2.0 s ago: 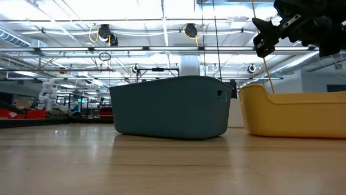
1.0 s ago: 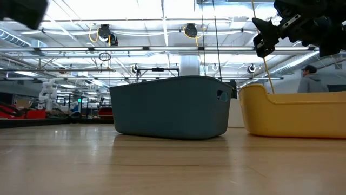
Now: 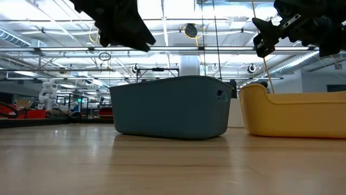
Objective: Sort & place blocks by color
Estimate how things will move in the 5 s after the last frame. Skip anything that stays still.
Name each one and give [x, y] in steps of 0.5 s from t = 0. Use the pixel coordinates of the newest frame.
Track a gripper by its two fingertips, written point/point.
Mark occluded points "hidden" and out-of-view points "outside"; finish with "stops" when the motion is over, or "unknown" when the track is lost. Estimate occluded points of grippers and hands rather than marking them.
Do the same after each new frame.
robot's left gripper: [148, 48]/[153, 42] [152, 56]/[155, 52] [102, 46]/[104, 30] [35, 44]/outside [13, 31]/outside outside outside outside outside outside outside

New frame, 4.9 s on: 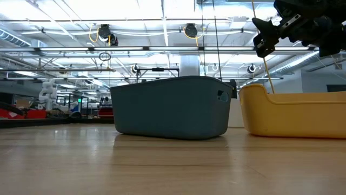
red block: hidden hidden hidden [22, 100] [107, 52] [135, 64] [158, 74] hidden hidden hidden hidden
robot's left gripper: outside outside outside [22, 98]/[21, 97] [109, 45]/[114, 43] [140, 54]/[147, 54] [154, 77]/[161, 76] [145, 94]/[151, 92] [143, 99]/[149, 97] [142, 98]/[151, 95] [156, 75]/[163, 69]

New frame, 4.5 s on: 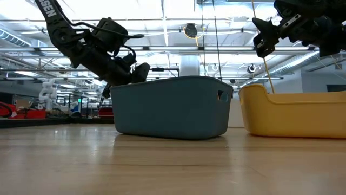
robot's left gripper: [142, 98]/[151, 95] [156, 75]/[163, 69] [145, 42]/[152, 36] [93, 31]/[93, 9] outside outside outside outside outside outside outside

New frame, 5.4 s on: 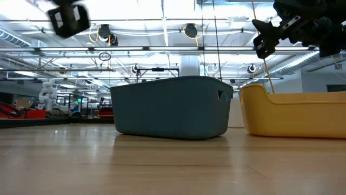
blue cube block: hidden [170, 1] [192, 9] [216, 13] [222, 19] [222, 25] hidden hidden hidden hidden hidden
robot's left gripper: outside outside [190, 4]/outside [219, 7]/outside [219, 19]/[221, 11] [220, 24]/[223, 17] [234, 23]/[237, 15] [237, 30]/[242, 22] [239, 26]/[243, 18] [237, 30]/[245, 14] [241, 24]/[247, 11]
robot's right gripper: [274, 0]/[254, 21] [256, 14]/[242, 25] [252, 4]/[240, 23] [245, 10]/[237, 30] [236, 19]/[229, 38] [222, 20]/[216, 38] [224, 20]/[217, 37] [223, 30]/[220, 38] [230, 22]/[228, 26] [232, 25]/[232, 25] [263, 9]/[263, 9]

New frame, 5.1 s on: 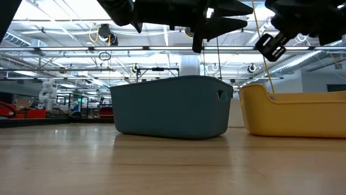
robot's left gripper: [242, 23]/[247, 11] [238, 35]/[242, 27] [212, 27]/[213, 17] [113, 38]/[105, 18] outside outside outside outside outside outside outside
robot's right gripper: [274, 4]/[274, 4] [269, 0]/[269, 0] outside outside outside stops

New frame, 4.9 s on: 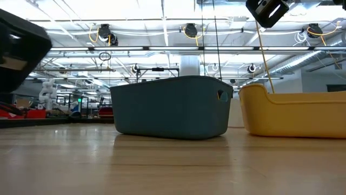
blue triangular block: hidden [61, 167] [72, 154] [72, 154] [75, 154] [90, 151] hidden hidden hidden hidden hidden
robot's left gripper: outside [128, 154]/[75, 191] [140, 83]/[79, 82] [107, 126]/[39, 150] [109, 136]/[55, 157] [116, 127]/[94, 132] outside outside outside outside outside

